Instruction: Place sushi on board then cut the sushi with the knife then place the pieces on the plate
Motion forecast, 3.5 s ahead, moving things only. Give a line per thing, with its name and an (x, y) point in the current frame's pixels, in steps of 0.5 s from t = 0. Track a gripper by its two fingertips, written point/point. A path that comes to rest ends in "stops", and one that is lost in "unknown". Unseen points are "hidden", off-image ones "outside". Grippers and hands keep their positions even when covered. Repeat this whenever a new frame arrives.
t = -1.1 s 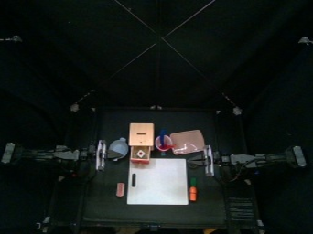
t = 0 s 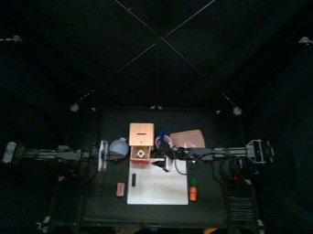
robot's right gripper: (155, 162)/(156, 154) (140, 162)/(143, 151) (141, 155)/(146, 144) (139, 159)/(145, 149) (137, 158)/(143, 149) (136, 155)/(143, 147) stops

